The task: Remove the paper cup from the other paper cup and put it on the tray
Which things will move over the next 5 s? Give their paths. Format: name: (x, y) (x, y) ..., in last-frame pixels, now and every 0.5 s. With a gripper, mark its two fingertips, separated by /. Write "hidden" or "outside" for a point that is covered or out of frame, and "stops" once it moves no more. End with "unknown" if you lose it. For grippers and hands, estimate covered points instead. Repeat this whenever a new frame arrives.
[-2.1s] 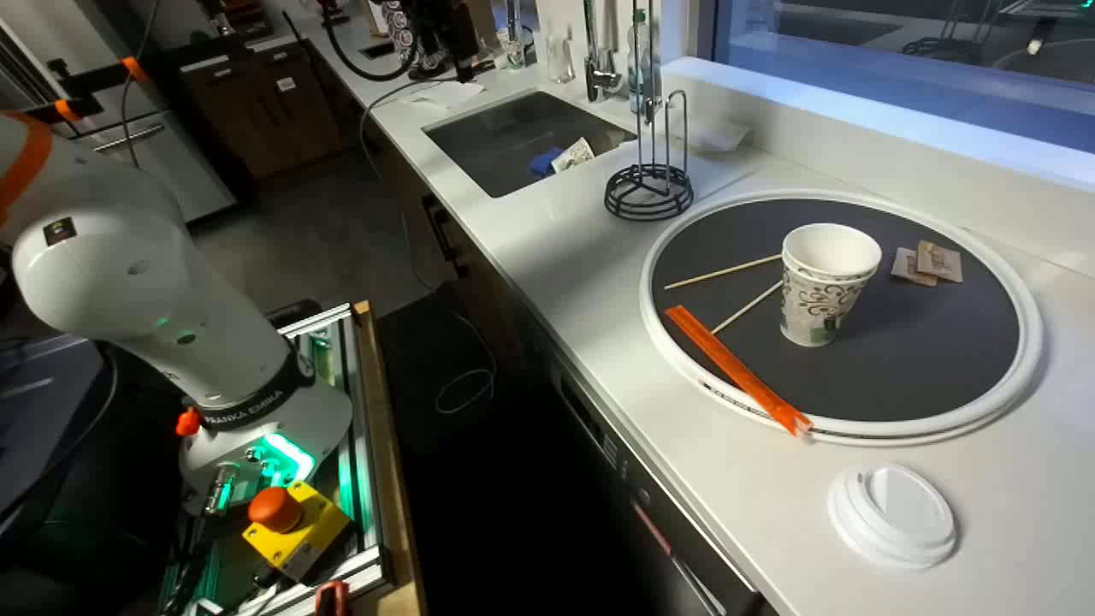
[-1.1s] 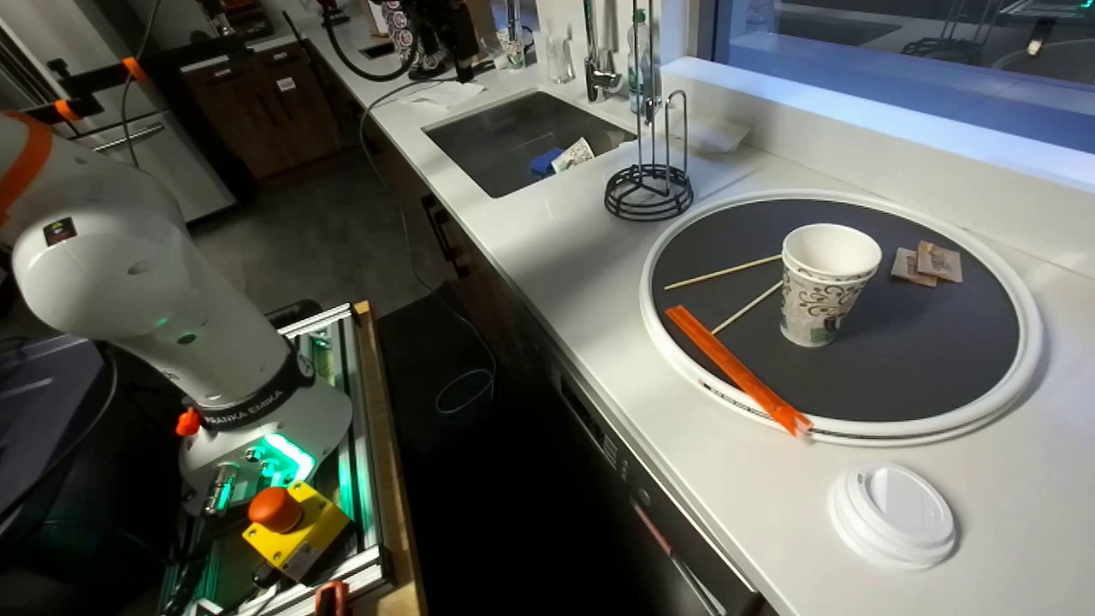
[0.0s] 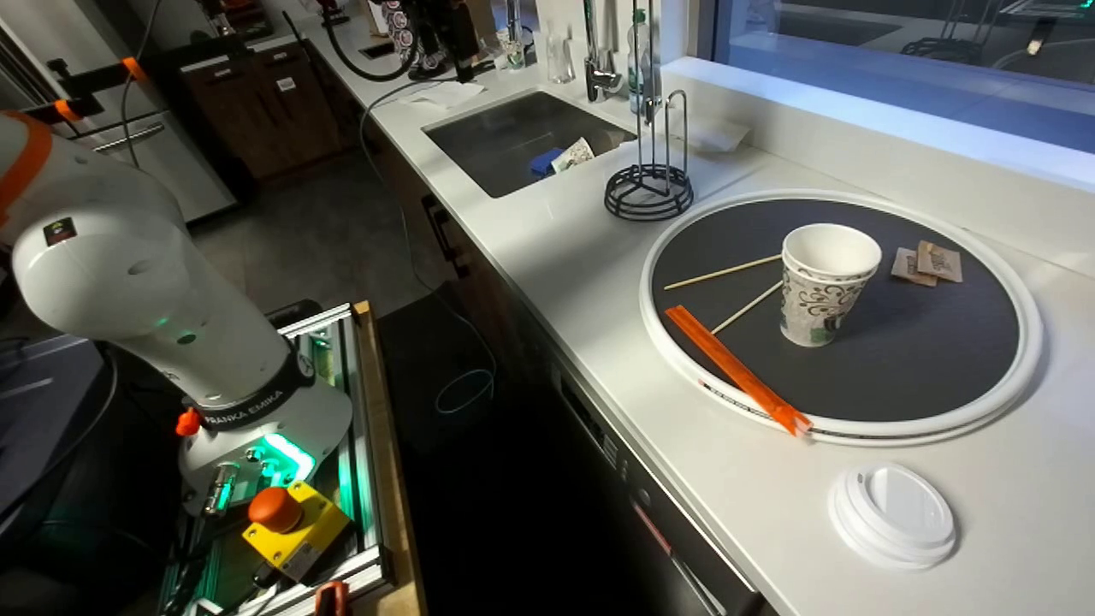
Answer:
gripper: (467, 80)/(434, 55) (467, 79)/(434, 55) (467, 79)/(434, 55) (471, 81)/(440, 56) (555, 90)/(533, 62) (652, 127)/(636, 90) (671, 149)/(667, 107) (742, 227)/(753, 174) (790, 250)/(800, 196) (803, 262)/(814, 212) (804, 276)/(814, 233)

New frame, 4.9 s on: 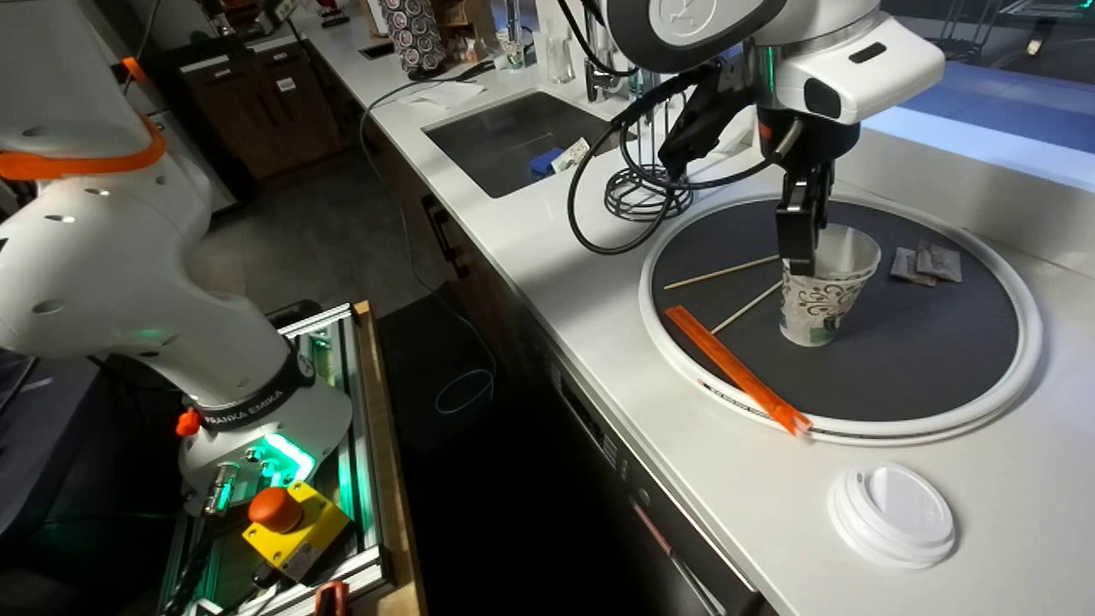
patterned paper cup: (826, 279) (826, 278) (819, 272) (828, 245) (837, 217) (811, 191) (787, 175) (782, 154) (785, 132) (785, 136) (784, 177)
patterned paper cup: (823, 289) (823, 289) (818, 282) (827, 255) (837, 228) (809, 201) (785, 185) (781, 164) (785, 144) (785, 148) (783, 188)
gripper: (804, 274)/(814, 230) (807, 276)/(813, 253) (810, 267)/(811, 264) (818, 251)/(818, 249) (830, 208)/(831, 205) (804, 183)/(804, 181) (785, 169)/(786, 166) (784, 145)/(784, 142) (789, 120)/(789, 118) (791, 123)/(791, 120) (814, 154)/(813, 152)

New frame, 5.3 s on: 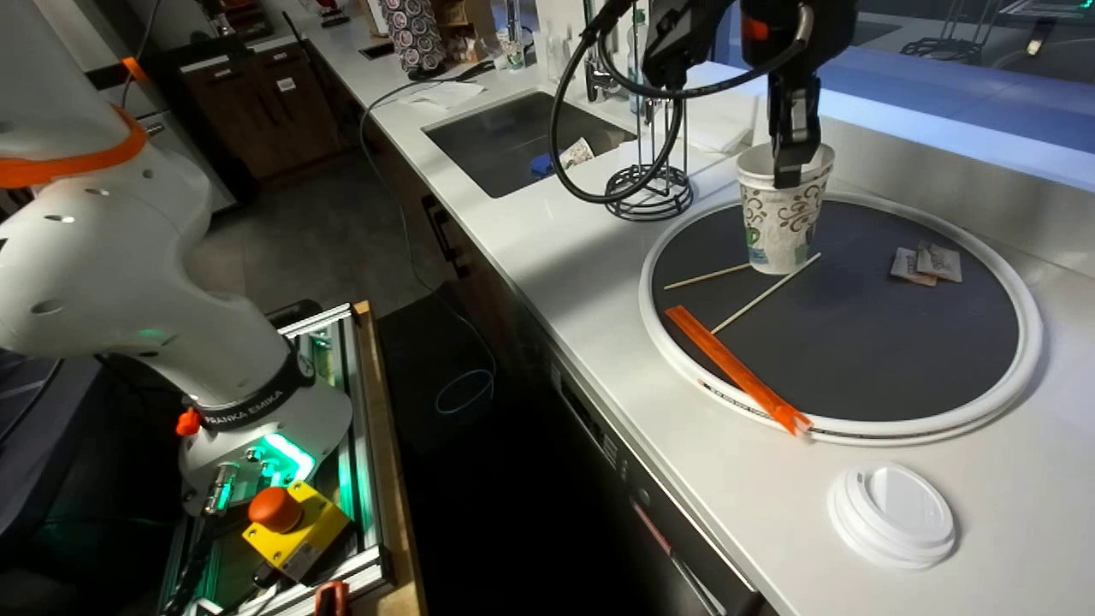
patterned paper cup: (784, 204) (765, 239) (761, 253) (761, 253) (761, 253) (763, 251) (773, 240) (795, 227) (801, 242) (825, 209) (847, 155)
patterned paper cup: (782, 214) (763, 249) (758, 264) (758, 264) (758, 264) (760, 262) (770, 251) (791, 245) (793, 273) (802, 278) (803, 278)
gripper: (787, 187)/(787, 185) (771, 224)/(770, 221) (766, 240)/(766, 237) (766, 239)/(766, 237) (766, 239)/(766, 237) (766, 239)/(766, 237) (779, 224)/(779, 222) (797, 216)/(797, 213) (801, 241)/(801, 238) (827, 204)/(827, 201) (848, 141)/(848, 138)

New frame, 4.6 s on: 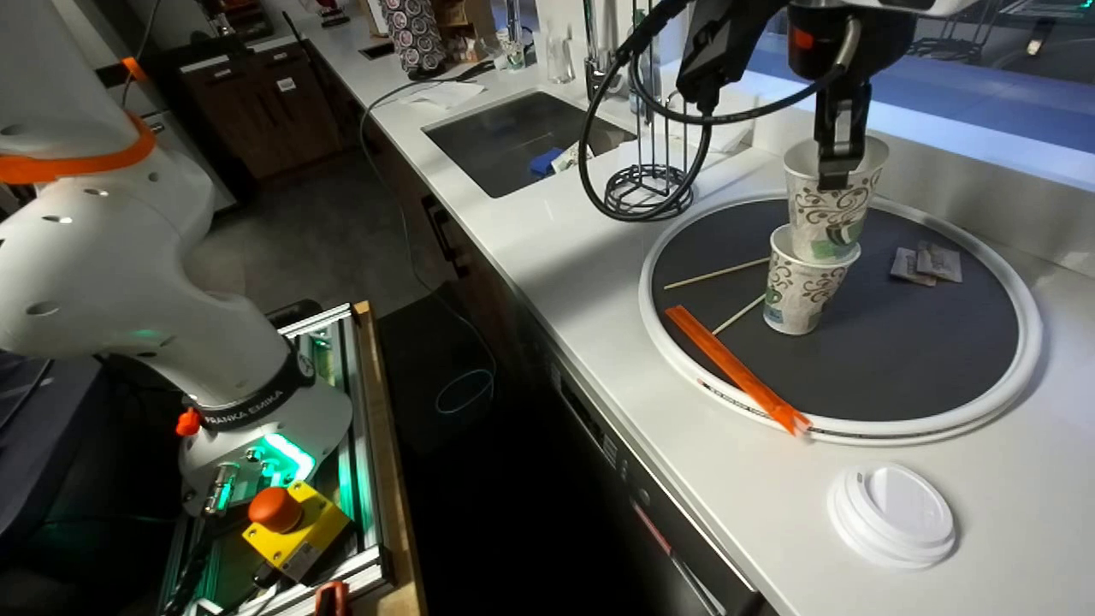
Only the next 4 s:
patterned paper cup: (832, 198) (851, 144) (869, 199) (886, 261) (901, 317) (899, 332) stops
gripper: (833, 190)/(833, 187) (852, 133)/(852, 130) (894, 177)/(895, 173) (897, 286)/(898, 282) (890, 323)/(892, 320) (889, 335)/(892, 329) (893, 347)/(921, 300) (942, 279)/(970, 193) (938, 211)/(906, 135)

